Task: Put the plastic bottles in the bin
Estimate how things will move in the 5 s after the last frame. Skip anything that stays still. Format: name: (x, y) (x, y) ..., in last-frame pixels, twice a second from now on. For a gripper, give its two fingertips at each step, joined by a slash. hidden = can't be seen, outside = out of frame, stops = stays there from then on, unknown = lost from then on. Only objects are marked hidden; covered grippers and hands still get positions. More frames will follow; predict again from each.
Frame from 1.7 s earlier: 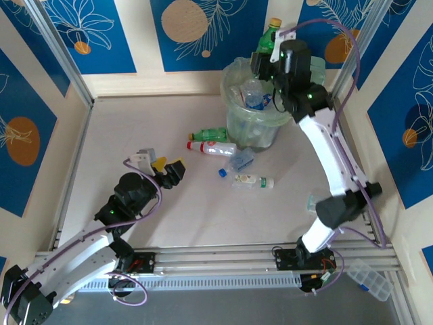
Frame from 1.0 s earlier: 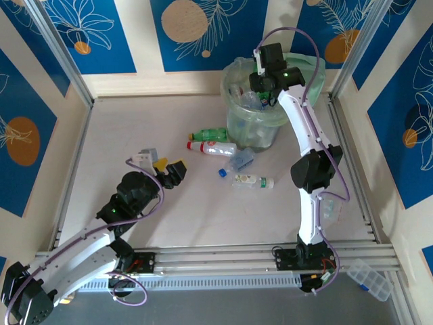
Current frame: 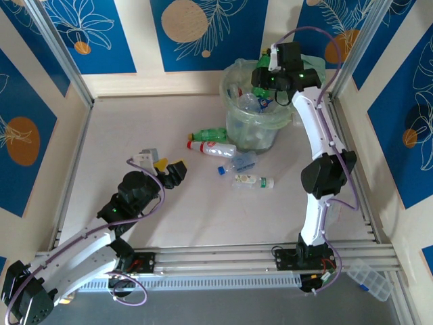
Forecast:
green bottle with yellow cap: (262, 74) (251, 79) (251, 81) stops
robot's left gripper: (167, 160)/(183, 160) (166, 160)/(183, 160) (166, 160)/(183, 160) (166, 160)/(182, 160) (166, 161)/(183, 161) (159, 163)/(177, 161) (153, 163)/(171, 159) (153, 163)/(171, 159) (153, 162)/(171, 159) (142, 161)/(159, 156) (143, 163)/(161, 158)
robot's right gripper: (257, 79)/(268, 80) (253, 74)/(261, 83) (246, 78)/(255, 94) (246, 72)/(257, 95) (257, 68)/(275, 89) (239, 143)/(261, 137) (224, 185)/(241, 167) (237, 188)/(254, 171) (235, 187)/(252, 171) (225, 186)/(243, 174) (241, 181)/(262, 193)

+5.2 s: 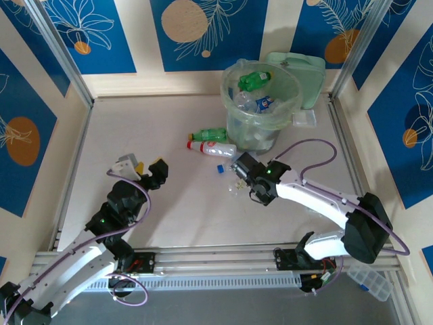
clear bottle with white cap: (248, 184) (248, 184) (247, 184) (241, 190) (237, 195) (239, 194) (239, 188) (241, 149) (243, 109) (259, 91) (273, 84)
robot's left gripper: (143, 163)/(161, 158) (143, 163)/(161, 158) (142, 163)/(161, 158) (143, 164)/(161, 159) (143, 164)/(162, 159) (143, 164)/(162, 159) (143, 164)/(162, 159) (144, 163)/(162, 159) (148, 164)/(166, 161) (151, 165)/(169, 162) (152, 165)/(170, 162)
robot's right gripper: (248, 175)/(266, 192) (244, 175)/(258, 193) (245, 178)/(253, 190) (241, 189)/(253, 194) (227, 201)/(244, 196) (231, 201)/(249, 198) (233, 199)/(246, 198) (225, 190)/(237, 185) (228, 134)/(241, 126) (273, 80)/(288, 79) (269, 88)/(282, 86)

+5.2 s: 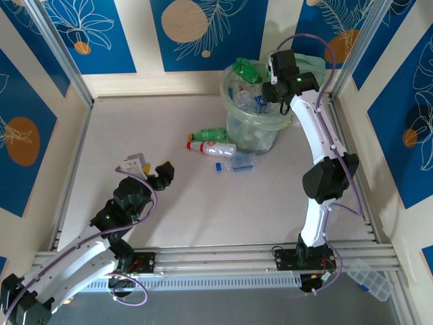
clear bottle with white cap: (273, 87) (269, 93) (269, 97) (269, 101) stops
clear bottle with blue cap: (237, 163) (237, 163) (237, 163) (237, 163) (237, 163) (238, 163) (238, 163) (239, 164) (240, 165) (235, 171) (225, 185)
robot's left gripper: (150, 164)/(168, 161) (148, 164)/(166, 160) (148, 164)/(167, 160) (150, 168)/(172, 162) (183, 163)/(202, 164) (212, 162)/(228, 170) (220, 161)/(236, 171) (223, 166)/(237, 176) (225, 161)/(238, 174) (224, 166)/(232, 175) (212, 189)/(223, 196)
robot's right gripper: (270, 94)/(283, 92) (265, 100)/(283, 97) (269, 84)/(287, 83) (240, 133)/(254, 130) (245, 167)/(257, 166) (265, 159)/(277, 159) (265, 159)/(277, 159) (264, 159)/(276, 160) (262, 159)/(274, 160) stops

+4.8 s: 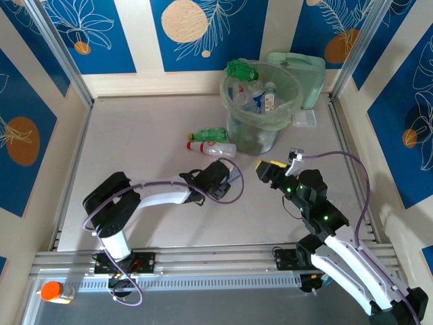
clear bottle with blue cap: (228, 181) (222, 191) (217, 195) (217, 197) (217, 199) (214, 199) (212, 199) (212, 200) (221, 170) (226, 175) (223, 174)
robot's left gripper: (215, 178)/(225, 185) (206, 195)/(220, 202) (208, 178)/(228, 191) (210, 178)/(229, 191) (210, 187)/(226, 198) (212, 191)/(221, 197) (206, 191)/(220, 201) (208, 193)/(217, 199) (216, 171)/(223, 176) (227, 170)/(227, 175) (225, 170)/(223, 177)
robot's right gripper: (260, 160)/(272, 162) (260, 160)/(271, 162) (259, 160)/(271, 161) (259, 160)/(270, 161) (259, 160)/(270, 161) (258, 159)/(270, 161) (257, 160)/(268, 161) (257, 160)/(269, 161) (252, 163)/(263, 159) (235, 164)/(241, 158) (219, 169)/(223, 163)

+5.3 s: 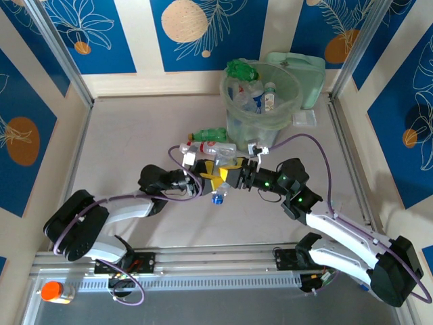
clear bottle with blue cap: (223, 174) (239, 156) (265, 115) (284, 83) (276, 84) (268, 85) (270, 87) (273, 87) (265, 90) stops
robot's left gripper: (224, 169)/(222, 178) (197, 148)/(206, 157) (172, 162)/(190, 162) (177, 167)/(195, 167) (180, 169)/(198, 169) (181, 167)/(199, 167) (180, 168)/(199, 168) (181, 167)/(200, 167) (181, 167)/(200, 168) (178, 166)/(198, 166) (168, 167)/(191, 165)
robot's right gripper: (219, 168)/(222, 163) (237, 148)/(242, 143) (266, 97)/(276, 98) (283, 73)/(293, 77) (272, 65)/(282, 70) (261, 72)/(274, 76) (259, 78)/(273, 83) (273, 76)/(282, 82) (256, 83)/(270, 89) (265, 77)/(279, 82) (264, 81)/(272, 83)

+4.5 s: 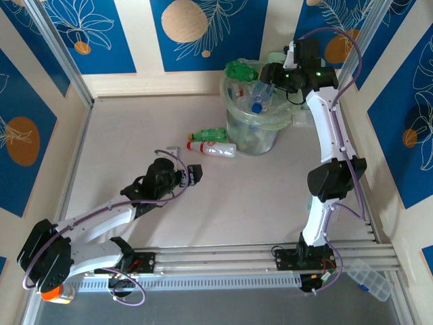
clear bottle with red cap: (213, 148) (213, 148) (213, 148) (213, 148) (213, 148) (213, 148) (215, 149) (215, 153) (207, 165) (198, 169) (192, 180)
robot's left gripper: (178, 166)/(198, 166) (168, 167)/(191, 165) (163, 167)/(186, 163) (165, 169)/(185, 161) (178, 162)/(191, 149) (190, 153)/(200, 139) (195, 148)/(204, 136) (200, 144)/(205, 137) (194, 154)/(198, 149) (186, 149)/(191, 146) (184, 159)/(189, 159)
robot's right gripper: (264, 77)/(279, 82) (264, 81)/(272, 83) (265, 84)/(279, 87) (246, 149)/(258, 149) (248, 167)/(257, 166) (248, 164)/(257, 164) (249, 164)/(258, 164) (249, 164)/(259, 164) (250, 164)/(259, 164) (246, 164)/(255, 163) (228, 173)/(242, 167)

